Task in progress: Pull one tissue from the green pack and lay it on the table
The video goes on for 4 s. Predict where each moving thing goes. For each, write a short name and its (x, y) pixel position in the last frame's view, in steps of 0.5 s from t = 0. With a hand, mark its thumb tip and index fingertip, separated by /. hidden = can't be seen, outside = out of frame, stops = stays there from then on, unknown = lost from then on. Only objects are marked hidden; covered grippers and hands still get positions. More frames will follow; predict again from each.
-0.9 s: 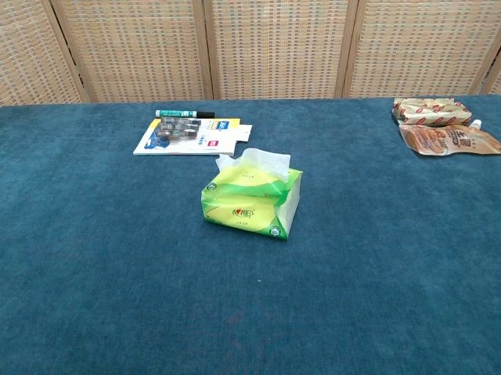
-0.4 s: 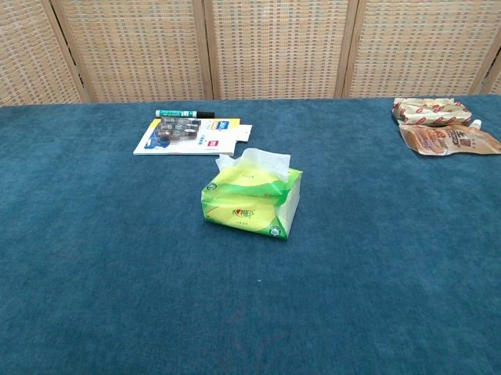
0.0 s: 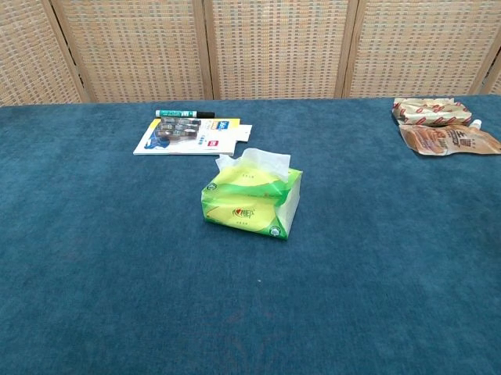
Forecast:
green tissue pack: (252, 201) (252, 201) (252, 201) (252, 201) (254, 201) (261, 201) (265, 201) stops
white tissue: (255, 163) (255, 163) (255, 163) (255, 163) (260, 152) (285, 97) (332, 87) (372, 154) (363, 162)
five-fingered robot hand: outside (394, 133)/(375, 97) (283, 172)/(276, 140) (268, 165)/(268, 149) (273, 142)/(282, 137) (317, 54)/(325, 51) (364, 26)/(372, 24) (406, 120)/(414, 103) (432, 152)/(427, 80)

